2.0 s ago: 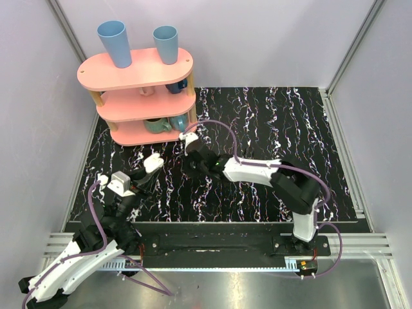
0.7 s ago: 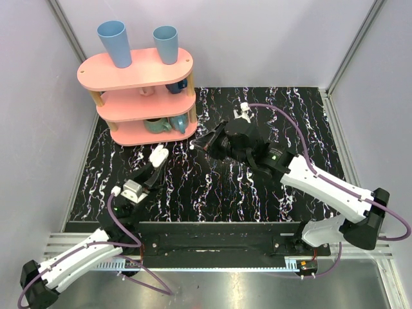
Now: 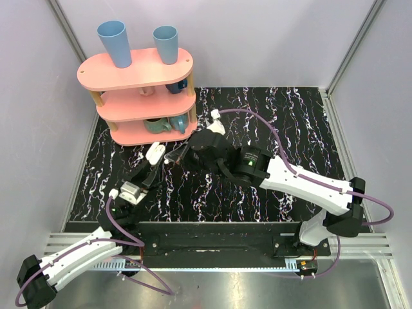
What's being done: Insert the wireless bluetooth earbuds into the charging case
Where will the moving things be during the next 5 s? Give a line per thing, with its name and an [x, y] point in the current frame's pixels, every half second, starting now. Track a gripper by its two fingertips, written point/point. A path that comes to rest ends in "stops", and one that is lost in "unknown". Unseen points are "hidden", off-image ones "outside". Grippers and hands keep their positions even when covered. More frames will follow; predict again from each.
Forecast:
white charging case: [155, 153] [157, 152] [157, 152] [156, 152] [156, 152] [155, 152] [154, 151] [152, 151] [151, 153] [169, 163] [176, 166]
white earbud: [167, 161] [161, 163] [158, 162] [155, 160] [154, 159] [154, 159] hidden [150, 156] [149, 158] [167, 168] [173, 172]
left gripper: [149, 159]/[162, 158] [151, 158]/[162, 160] [150, 158]/[161, 160] [150, 158]/[161, 160] [149, 158]/[161, 160] [148, 158]/[160, 159] [147, 158]/[159, 159] [145, 158]/[158, 158] [144, 159]/[157, 158] [163, 168]/[174, 170] [169, 170]/[180, 175]
right gripper: [165, 156]/[167, 160] [160, 158]/[162, 162] [158, 157]/[160, 161] [155, 156]/[157, 160] [154, 155]/[156, 160] [153, 155]/[155, 159] [153, 154]/[155, 158] [158, 156]/[160, 160] [171, 156]/[175, 163] [177, 164]/[179, 168] [178, 168]/[180, 172]

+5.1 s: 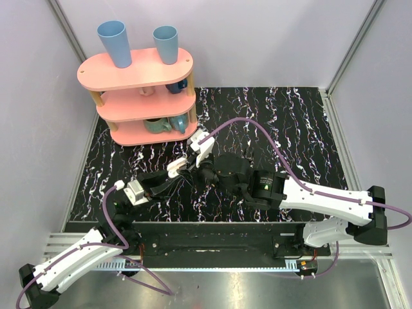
white charging case: [176, 167] [176, 166] [175, 165] [173, 166] [173, 166] [175, 169] [178, 173] stops
right gripper: [178, 169]/[180, 173] [177, 169]/[179, 172] [176, 169]/[178, 173] [179, 170]/[181, 174] [183, 160]/[185, 164] [177, 154]/[181, 159] [169, 159]/[176, 166] [167, 161]/[175, 169] [167, 163]/[175, 170] [171, 167]/[178, 173] [176, 169]/[181, 175]

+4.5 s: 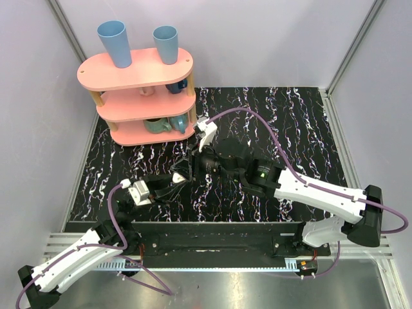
white charging case: [180, 176] [180, 176] [181, 171] [189, 170] [199, 163] [209, 156] [211, 154] [208, 159] [205, 161] stops
left gripper: [174, 176]/[185, 182] [174, 175]/[185, 181] [176, 170]/[186, 176] [185, 169]/[193, 176] [195, 162]/[201, 169] [206, 153]/[211, 161] [209, 151]/[213, 157] [206, 155]/[210, 162] [203, 157]/[205, 165] [191, 149]/[193, 161] [178, 149]/[174, 167]
right gripper: [171, 167]/[178, 173] [177, 170]/[182, 175] [194, 155]/[206, 172] [214, 159]/[221, 177] [225, 161]/[233, 180] [230, 165]/[238, 183] [233, 166]/[239, 184] [239, 160]/[240, 178] [243, 154]/[242, 172] [248, 148]/[246, 165] [249, 145]/[248, 161]

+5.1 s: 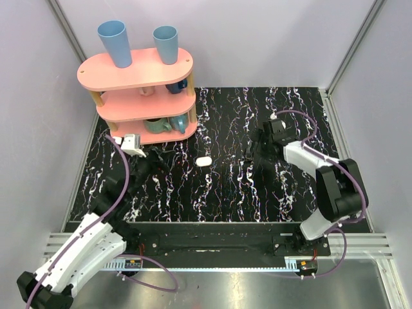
black charging case: [248, 155] [248, 155] [248, 155] [248, 155] [248, 155] [248, 155] [248, 155] [247, 156] [237, 150] [223, 143] [217, 142]
left gripper: [175, 152]/[169, 171] [163, 162]/[158, 179] [166, 162]/[161, 180] [166, 162]/[162, 180] [166, 163]/[162, 181] [166, 164]/[162, 181] [167, 164]/[162, 181] [168, 164]/[164, 182] [177, 165]/[171, 184] [185, 161]/[191, 176] [193, 154]/[213, 165]
right gripper: [248, 145]/[248, 161] [246, 148]/[255, 159] [244, 149]/[257, 158] [241, 151]/[256, 158] [239, 154]/[256, 156] [241, 155]/[256, 154] [243, 156]/[255, 153] [243, 155]/[253, 154] [233, 146]/[240, 151] [221, 136]/[226, 145] [216, 134]/[221, 143]

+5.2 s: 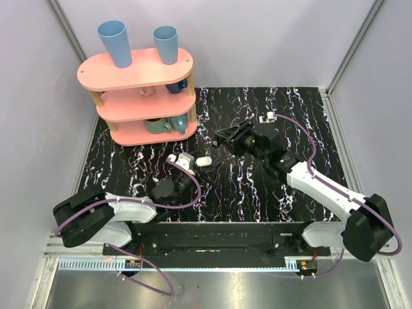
black charging case: [216, 142] [215, 143] [215, 143] [214, 143] [208, 142] [197, 138] [193, 143] [199, 155] stops
left gripper: [199, 152]/[220, 163] [205, 145]/[225, 155] [207, 144]/[223, 151] [209, 143]/[221, 148] [204, 141]/[214, 145] [194, 138]/[202, 142] [192, 142]/[196, 148] [198, 153]/[200, 162] stops
right gripper: [214, 134]/[220, 144] [214, 134]/[220, 144] [214, 134]/[220, 144] [214, 135]/[221, 144] [216, 136]/[223, 146] [219, 137]/[228, 149] [218, 138]/[231, 151] [211, 141]/[225, 154] [207, 143]/[214, 157] [204, 144]/[210, 156] [203, 146]/[208, 155]

